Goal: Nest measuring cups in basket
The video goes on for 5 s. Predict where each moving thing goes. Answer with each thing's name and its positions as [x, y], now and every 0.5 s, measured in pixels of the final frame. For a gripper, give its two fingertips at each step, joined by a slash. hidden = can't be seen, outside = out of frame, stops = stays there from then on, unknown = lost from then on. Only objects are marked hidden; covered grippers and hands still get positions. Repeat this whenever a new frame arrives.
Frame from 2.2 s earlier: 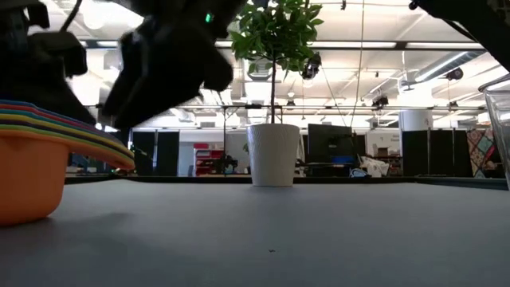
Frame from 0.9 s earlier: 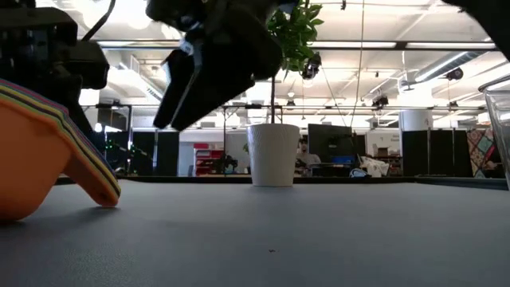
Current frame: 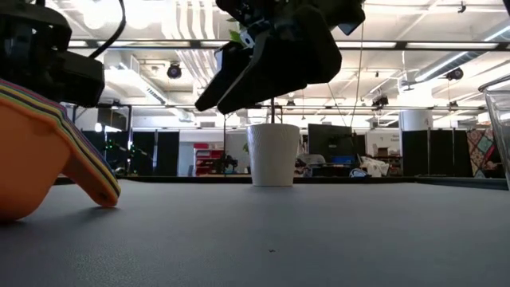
orange measuring cup: [38, 161] [40, 183] [43, 157] [44, 151] [44, 151] [41, 151] stops
green measuring cup: [41, 149] [48, 171] [51, 153] [52, 150] [52, 150] [48, 150] [43, 147] stops
purple measuring cup: [43, 143] [51, 162] [58, 151] [60, 148] [60, 148] [56, 148] [48, 144] [39, 140] stops
yellow measuring cup: [45, 136] [54, 151] [67, 146] [70, 144] [70, 144] [66, 144] [53, 141] [40, 136] stops
teal measuring cup: [48, 128] [59, 140] [188, 193] [214, 204] [214, 204] [214, 204] [214, 204] [214, 204] [214, 204] [214, 204] [194, 172]
red measuring cup: [49, 120] [64, 131] [189, 208] [214, 223] [214, 223] [214, 223] [214, 223] [214, 223] [214, 223] [214, 223] [202, 196]
blue measuring cup: [52, 115] [78, 120] [190, 226] [213, 247] [213, 247] [213, 247] [213, 247] [213, 247] [213, 247] [213, 247] [209, 226]
robot's left gripper: [43, 174]/[43, 174] [103, 151]/[103, 151] [112, 89]/[112, 89] [109, 15]/[109, 15] outside [111, 75]/[111, 75] [54, 87]/[54, 87] [1, 86]/[1, 86] [135, 60]/[135, 60] [184, 141]/[184, 141] [193, 205]/[193, 205]
robot's right gripper: [219, 108]/[199, 107] [217, 99]/[196, 102] [212, 74]/[186, 83] [236, 100]/[205, 102] [292, 61]/[270, 70] [315, 21]/[294, 37] [313, 24]/[293, 40] [303, 29]/[285, 43] [328, 35]/[295, 57] [316, 157]/[273, 161] [269, 241]/[244, 219]

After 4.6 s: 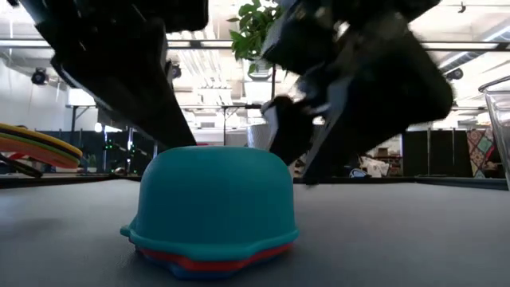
teal measuring cup: [214, 204] [189, 163] [175, 157] [134, 161] [111, 174] [87, 188] [78, 193] stops
red measuring cup: [214, 223] [199, 189] [194, 180] [175, 167] [141, 170] [108, 173] [94, 174] [94, 174] [94, 174] [93, 173] [90, 171]
blue measuring cup: [213, 247] [208, 221] [229, 214] [250, 187] [251, 204] [252, 221] [252, 228] stops
robot's left gripper: [190, 153]/[190, 153] [196, 212]/[196, 212] [192, 219]/[192, 219] [190, 220]/[190, 220] [178, 197]/[178, 197] [156, 142]/[156, 142] [143, 118]/[143, 117] [212, 95]/[214, 61] [205, 162]/[209, 157] [185, 191]/[186, 191] [190, 193]/[194, 193]
robot's right gripper: [305, 182]/[265, 180] [256, 243]/[234, 220] [237, 210]/[222, 193] [223, 176]/[212, 168] [210, 154]/[202, 153] [229, 154]/[213, 152] [269, 153]/[243, 153] [329, 84]/[307, 95] [353, 44]/[339, 62] [353, 56]/[338, 71] [350, 54]/[336, 68]

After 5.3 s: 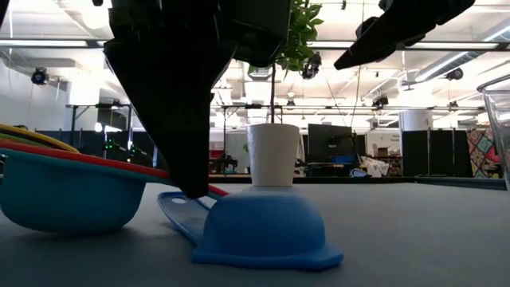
teal measuring cup: [75, 189] [57, 130] [39, 71] [39, 111] [43, 132] stops
red measuring cup: [88, 171] [67, 116] [46, 60] [43, 104] [45, 127] stops
blue measuring cup: [257, 230] [257, 230] [257, 230] [257, 230] [257, 230] [258, 229] [264, 224] [271, 220] [267, 112] hidden [364, 5]
robot's left gripper: [192, 191]/[196, 192] [196, 107]/[204, 96] [80, 60]/[91, 42] outside/[21, 103] [103, 67]/[119, 29] [170, 162]/[183, 130] [165, 208]/[180, 177] [189, 222]/[192, 215] [213, 72]/[213, 72] outside outside
robot's right gripper: [350, 53]/[336, 67] [350, 53]/[335, 67] [346, 47]/[331, 60] [344, 43]/[329, 57] [345, 44]/[329, 58] [345, 45]/[330, 59] [345, 45]/[330, 58] [346, 45]/[330, 58] [337, 3]/[313, 24] outside outside

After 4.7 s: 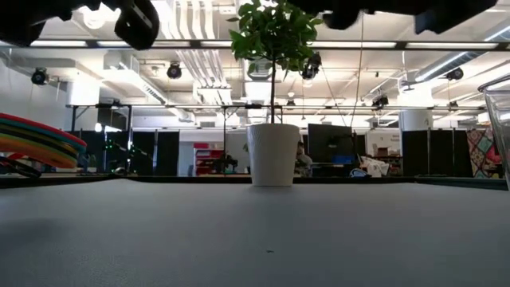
blue measuring cup: hidden [364, 5] [364, 5] [364, 4] [316, 6] [191, 15] [171, 47] [141, 78] stops
robot's left gripper: outside outside outside outside [171, 7]/outside [159, 18]/[154, 0] [155, 14]/outside [117, 35]/[111, 21] [112, 71]/[105, 66] [124, 50]/[118, 46] [117, 90]/[113, 89]
robot's right gripper: outside outside outside outside outside outside [147, 55]/[147, 55] [159, 110]/[159, 110] stops

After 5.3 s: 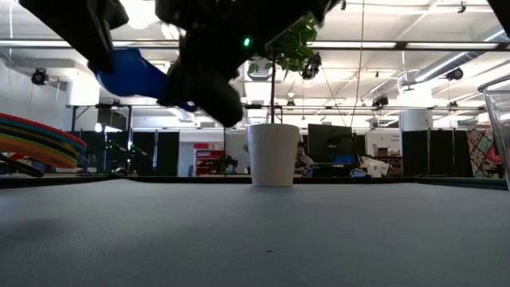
blue measuring cup: [135, 77] [56, 70] [33, 73] hidden hidden hidden hidden hidden hidden hidden hidden
robot's left gripper: [113, 73]/[113, 73] [18, 57]/[17, 56] outside outside outside outside outside outside outside [46, 20]/outside [59, 3]/outside
robot's right gripper: [161, 102]/[161, 98] [202, 70]/[204, 64] [293, 28]/[289, 33] outside outside outside outside outside outside outside [274, 7]/[268, 19]

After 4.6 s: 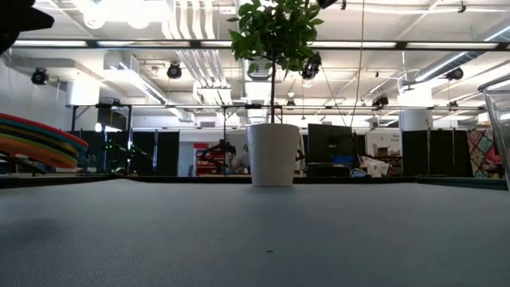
orange measuring cup: [37, 152] [37, 152] [37, 152] [37, 152] [37, 152] [37, 152] [37, 152] [40, 152] [44, 151] stops
green measuring cup: [40, 145] [40, 145] [40, 145] [40, 145] [40, 145] [40, 145] [40, 145] [43, 145] [46, 144] stops
purple measuring cup: [41, 141] [41, 141] [41, 141] [41, 141] [41, 141] [41, 141] [41, 141] [44, 140] [47, 139] stops
yellow measuring cup: [41, 136] [41, 136] [41, 136] [41, 136] [41, 136] [41, 136] [41, 136] [44, 136] [48, 135] stops
teal measuring cup: [43, 132] [43, 132] [43, 132] [43, 132] [43, 132] [43, 132] [43, 132] [46, 131] [49, 129] stops
blue measuring cup: hidden hidden hidden hidden hidden hidden hidden [36, 116] [41, 116] [51, 116] [53, 116]
robot's left gripper: [48, 19]/outside [60, 4]/outside [52, 30]/[36, 10] [47, 99]/[41, 89] [29, 139]/[29, 133] [47, 157]/[46, 154] [34, 173]/[30, 168] [39, 193]/[25, 189] [63, 190]/[43, 184] [70, 155]/[57, 151] [103, 96]/[91, 84]
robot's right gripper: outside [274, 11]/[268, 23] [277, 21]/[270, 31] [274, 28]/[269, 37] [273, 32]/[269, 40] [270, 37]/[268, 43] [269, 35]/[267, 41] [268, 34]/[266, 40] [261, 24]/[261, 32] [246, 28]/[248, 42] [187, 48]/[191, 67]

